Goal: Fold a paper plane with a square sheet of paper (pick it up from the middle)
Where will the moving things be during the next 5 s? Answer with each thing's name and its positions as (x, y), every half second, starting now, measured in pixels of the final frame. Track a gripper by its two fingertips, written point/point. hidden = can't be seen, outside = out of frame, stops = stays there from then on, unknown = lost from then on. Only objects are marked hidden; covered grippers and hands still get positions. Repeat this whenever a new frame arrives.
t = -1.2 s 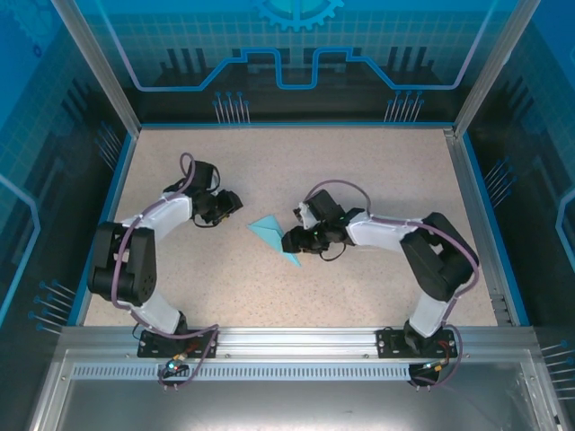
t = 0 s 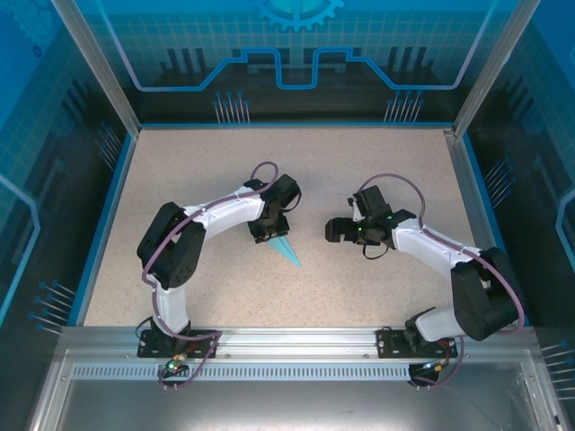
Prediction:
blue paper plane: (273, 236) (290, 226) (307, 216) (313, 220) (311, 233) (310, 243) stops
robot's left gripper: (264, 239)/(276, 235) (270, 237)/(270, 237) (286, 213)/(287, 213) (313, 222)/(313, 222) (302, 237)/(302, 237) (298, 240)/(298, 240) (298, 240)/(298, 240) (298, 240)/(298, 240) (298, 240)/(298, 240) (280, 235)/(290, 231) (240, 233)/(264, 221)
robot's right gripper: (330, 233)/(357, 235) (331, 234)/(358, 236) (341, 223)/(367, 228) (336, 223)/(353, 227) (322, 238)/(333, 241) (306, 240)/(315, 241) (307, 247)/(320, 248) (301, 255)/(315, 257) (308, 253)/(313, 254) stops

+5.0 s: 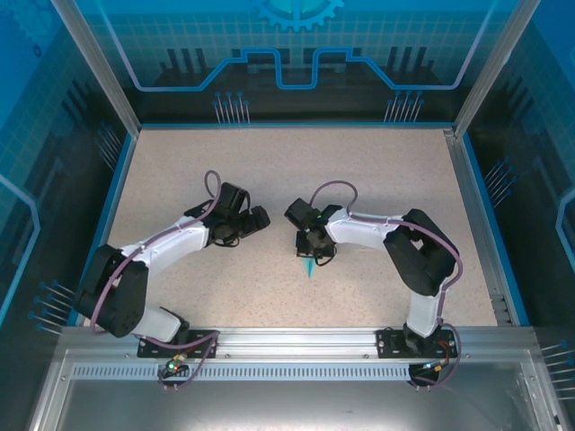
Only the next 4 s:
blue paper plane: (309, 243) (309, 210) (311, 204) stops
robot's left gripper: (239, 233)/(263, 221) (221, 238)/(248, 224) (220, 239)/(247, 225) (220, 239)/(247, 225) (207, 216)/(235, 202) (168, 210)/(199, 197) (176, 207)/(206, 202) (183, 204)/(211, 201) (187, 201)/(217, 199)
robot's right gripper: (309, 253)/(311, 253) (307, 219)/(308, 219) (314, 214)/(317, 214) (313, 216)/(319, 216) (308, 180)/(333, 182) (388, 193)/(421, 200) (385, 203)/(418, 205) (376, 200)/(407, 198) (373, 201)/(404, 198)

